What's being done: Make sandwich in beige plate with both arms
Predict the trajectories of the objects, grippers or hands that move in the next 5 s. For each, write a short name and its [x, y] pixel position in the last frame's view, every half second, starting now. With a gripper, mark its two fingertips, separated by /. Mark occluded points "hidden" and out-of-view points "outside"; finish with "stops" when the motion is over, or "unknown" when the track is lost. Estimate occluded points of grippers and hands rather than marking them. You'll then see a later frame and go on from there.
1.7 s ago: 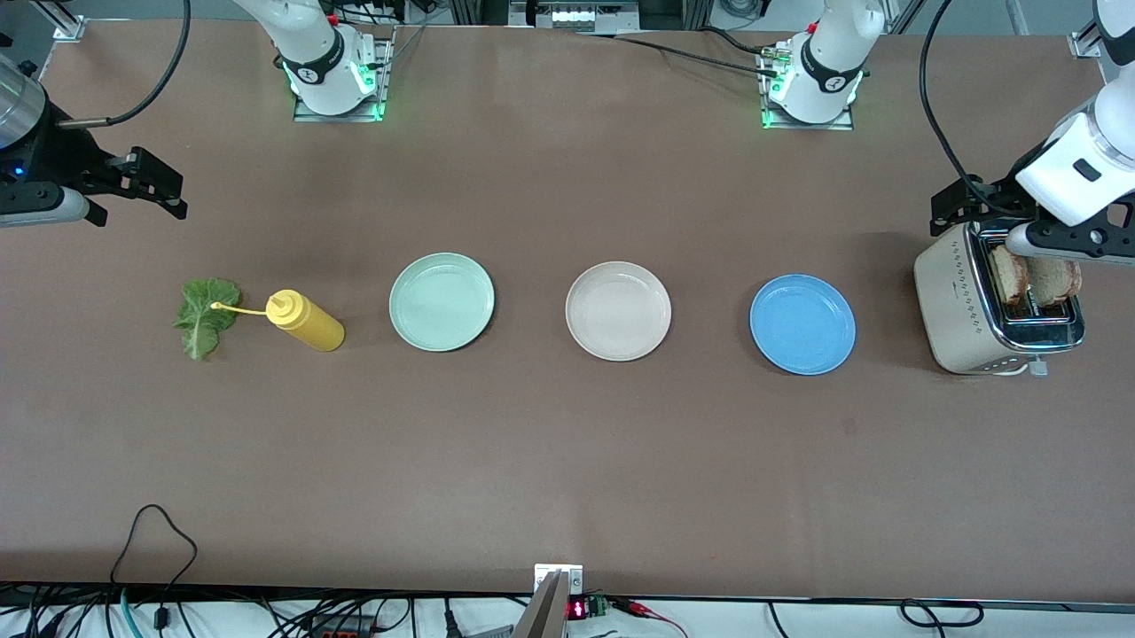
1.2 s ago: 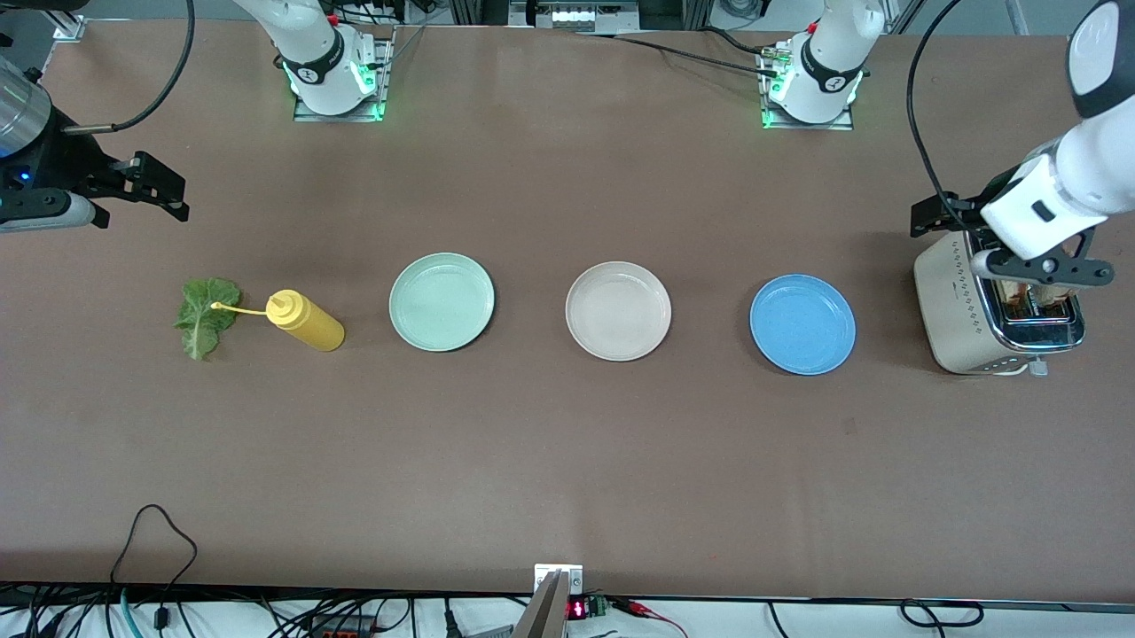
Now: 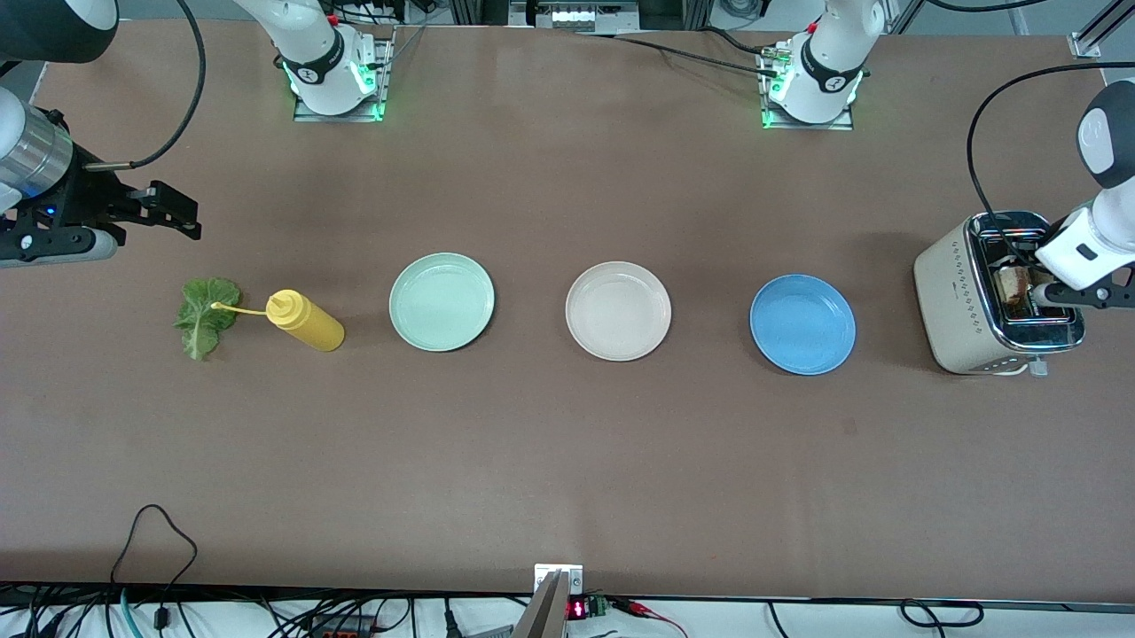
slice of bread: [1013, 282] [1014, 283] [1014, 280] [972, 270] [929, 261] [831, 250] [681, 262] [629, 295] [612, 301] [613, 305] [619, 310]
robot's left gripper: [995, 267]/[1055, 270] [995, 271]/[1036, 273] [1012, 268]/[1018, 269] [1039, 243]/[1046, 243] [1020, 224]/[1026, 225] [847, 240]/[852, 242] [695, 259]/[698, 260] [643, 292]/[645, 294] [633, 297]/[634, 299] [634, 297]/[636, 301] [655, 290]/[669, 317]
robot's right gripper: [126, 239]/[195, 234] [131, 240]/[199, 235] [131, 240]/[200, 234] [131, 240]/[200, 234] [131, 239]/[200, 233] [131, 239]/[200, 233] [131, 239]/[200, 233] [132, 240]/[201, 234] [133, 240]/[201, 234] [132, 244]/[199, 229] [134, 281]/[183, 247]

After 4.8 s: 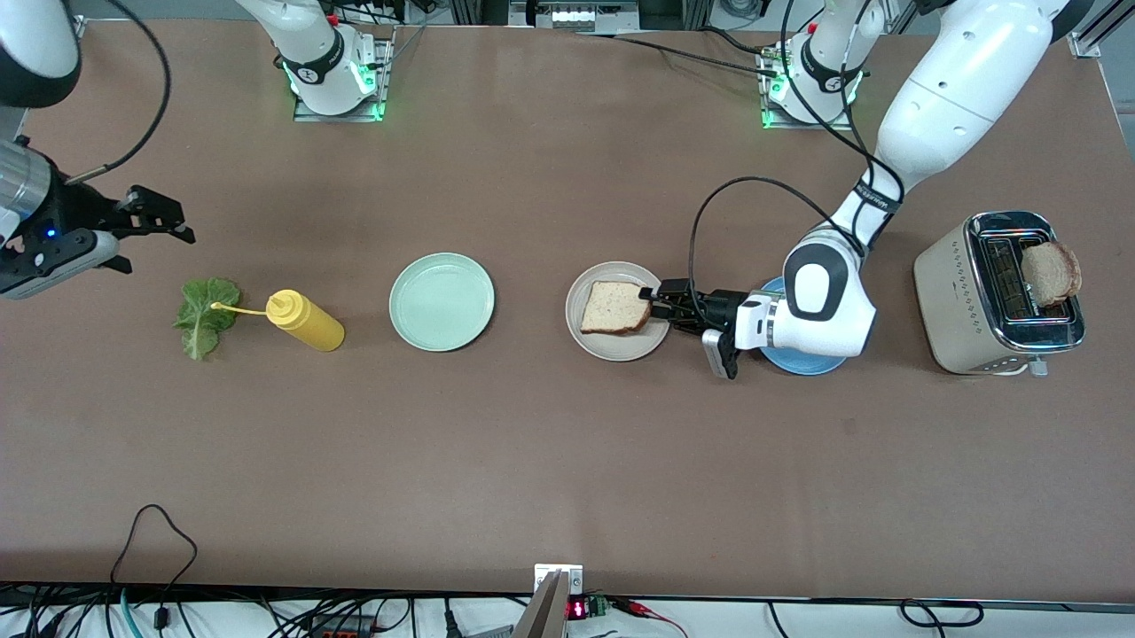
yellow mustard squeeze bottle: [305, 321] [305, 321] [305, 321] [305, 321] [305, 321] [305, 321] [304, 326] [304, 342] [339, 352] [378, 351] [427, 331]
robot's left gripper: [641, 294]/[649, 311] [679, 278]/[700, 313] [751, 260]/[787, 297] [828, 241]/[878, 278] [908, 239]/[979, 261] [902, 229]/[972, 241] stops
robot's right gripper: [131, 267]/[189, 239] [150, 301]/[184, 259] [202, 337]/[220, 289] [260, 340]/[273, 292] [296, 342]/[309, 296] [317, 345]/[329, 300] [323, 344]/[330, 318] [326, 363]/[332, 340] [357, 374]/[361, 352] [391, 372]/[395, 350] [437, 354]/[441, 333]

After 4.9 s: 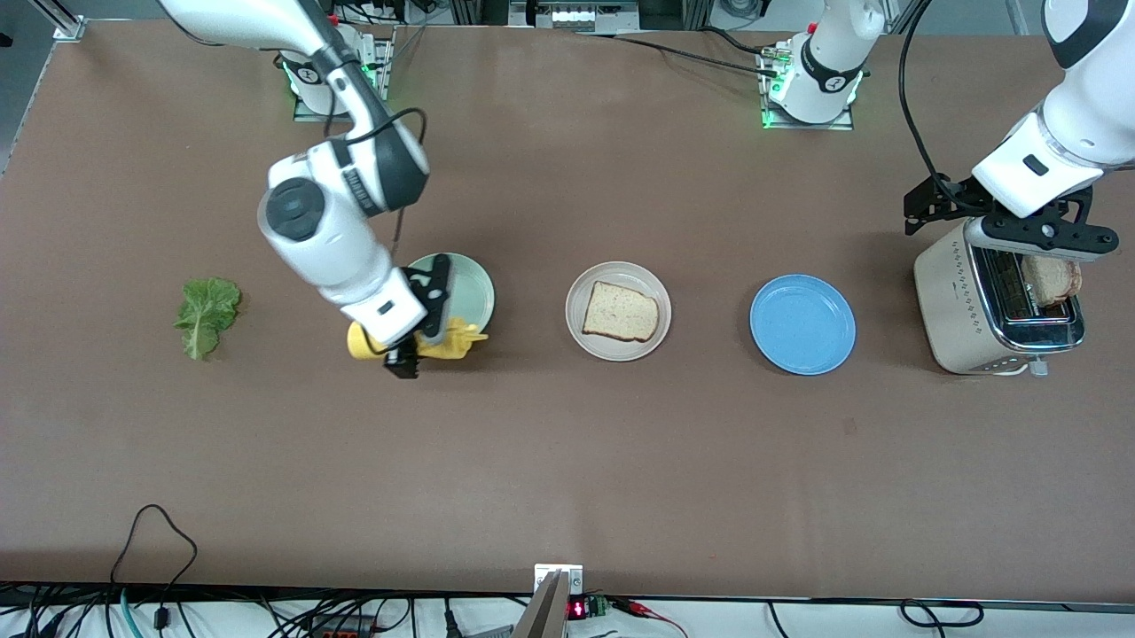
yellow mustard squeeze bottle: [413, 340] [464, 310] [503, 297] [529, 301] [541, 306] [534, 314] [458, 329] [381, 345] [339, 346] [311, 330] [310, 324]
robot's right gripper: [423, 361]/[426, 340] [465, 332]/[468, 312] [509, 319]/[510, 302] [534, 325]/[533, 309] [539, 327]/[539, 312] [528, 339]/[531, 323] [476, 352]/[482, 332] [391, 364]/[397, 340] [348, 363]/[352, 338] [334, 349]/[338, 326] [337, 337]/[340, 316]

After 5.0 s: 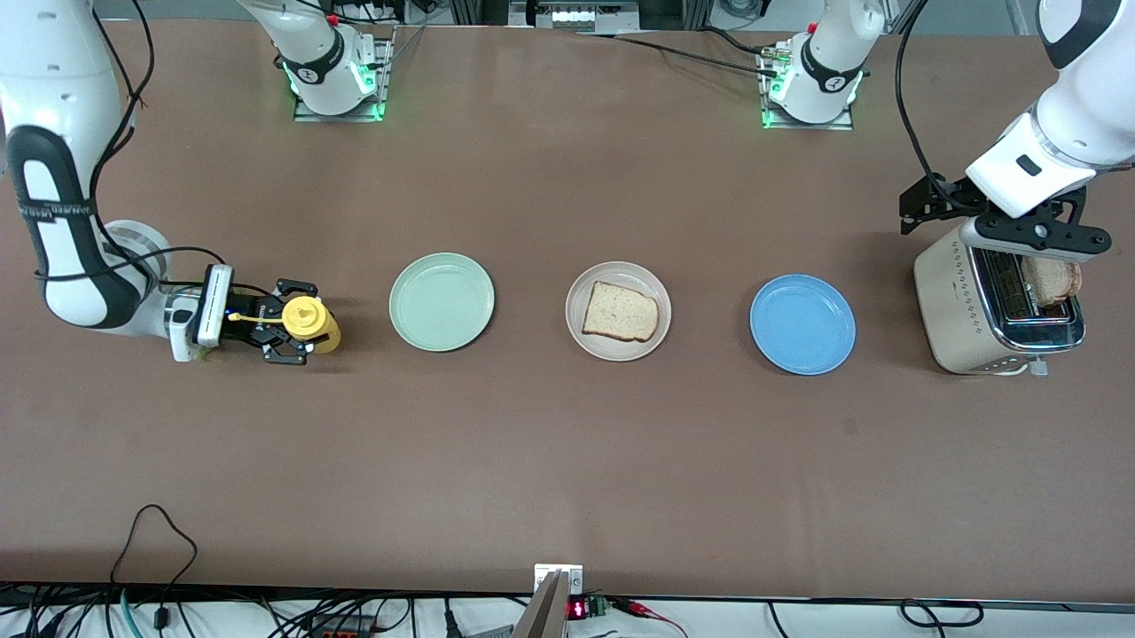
robot's left gripper: [905, 228]/[974, 239] [905, 226]/[974, 236] [897, 222]/[966, 234] [886, 216]/[955, 227] stops
robot's right gripper: [336, 337]/[339, 316] [342, 330]/[345, 310] [339, 330]/[343, 304] [316, 343]/[325, 295] [278, 332]/[286, 285] [208, 322]/[217, 273] [146, 329]/[172, 287] [138, 325]/[180, 303] [161, 337]/[206, 325] [177, 342]/[203, 336] [187, 343]/[189, 342]

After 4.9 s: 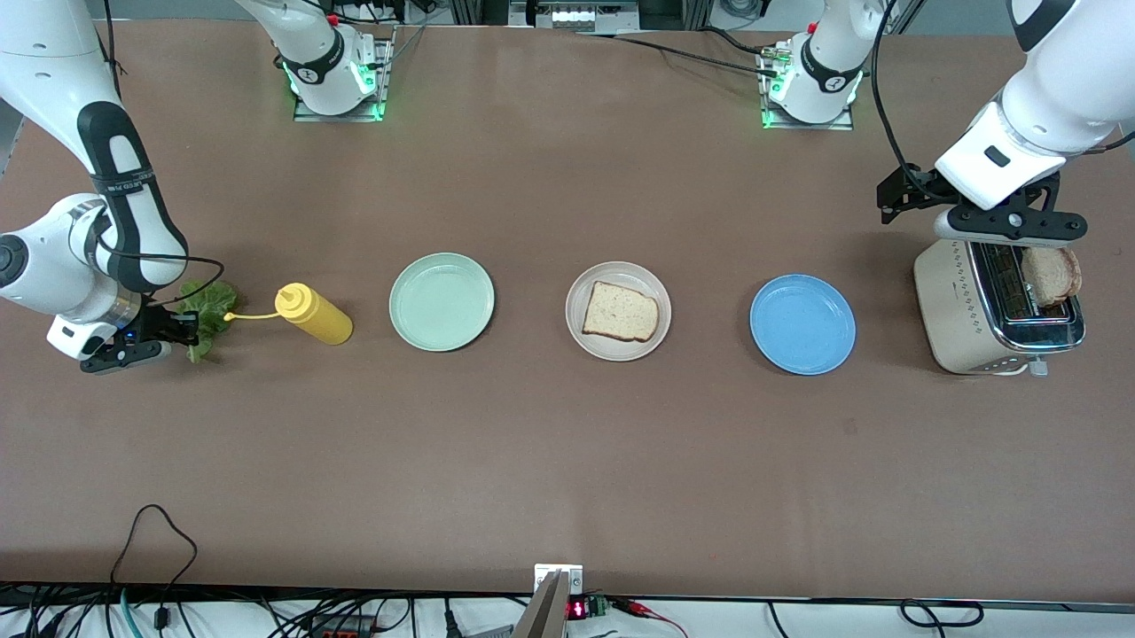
green lettuce leaf: [206, 315] [174, 317] [138, 305] [270, 307] [397, 310] [484, 321] [572, 332] [614, 330] stops
robot's right gripper: [189, 342]/[191, 341] [159, 342]/[161, 341] [136, 331]/[137, 329] [240, 318]/[241, 315] [422, 312]/[422, 310] [560, 330]/[561, 328] [609, 344]/[609, 343] [629, 333]/[630, 331] [605, 338]/[620, 316] [494, 343]/[538, 300] [435, 308]/[493, 289]

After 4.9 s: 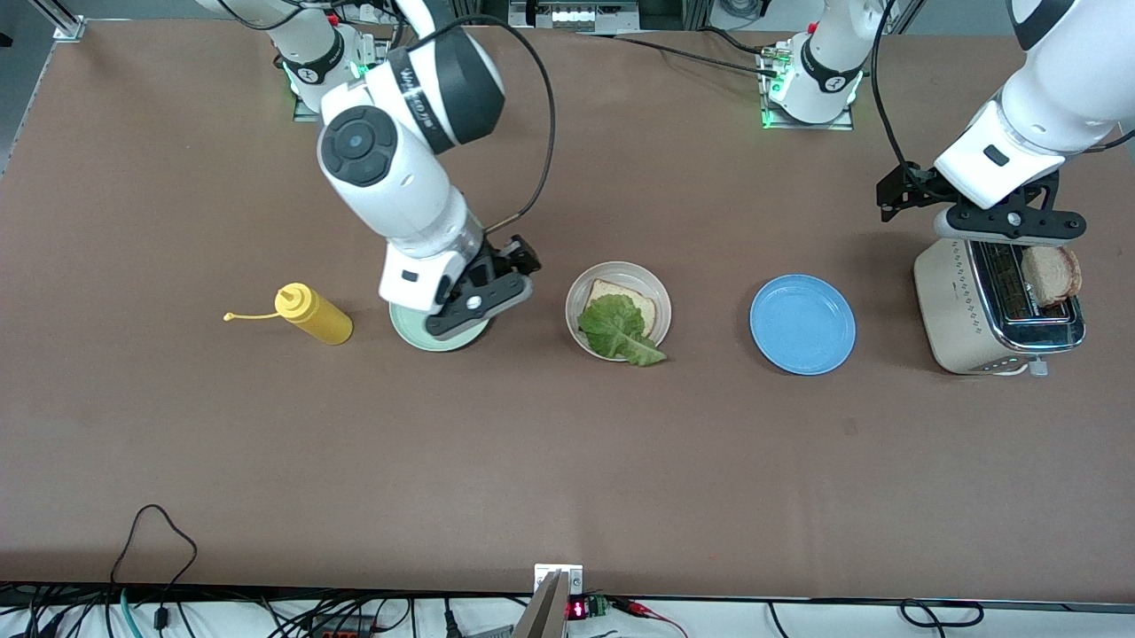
robot's left gripper: [886, 215]/[957, 221] [886, 214]/[957, 220] [886, 214]/[956, 219] [886, 213]/[957, 219] [895, 224]/[964, 228] [959, 253]/[1027, 252] [1037, 269]/[1104, 277] [1039, 254]/[1091, 261] [1046, 269]/[1069, 272] [1060, 270]/[1066, 271] [1091, 244]/[1098, 246]
robot's right gripper: [469, 314]/[524, 287] [335, 315]/[399, 310] [224, 327]/[291, 329] [155, 316]/[220, 318] [114, 263]/[181, 264] [97, 217]/[168, 220] stops

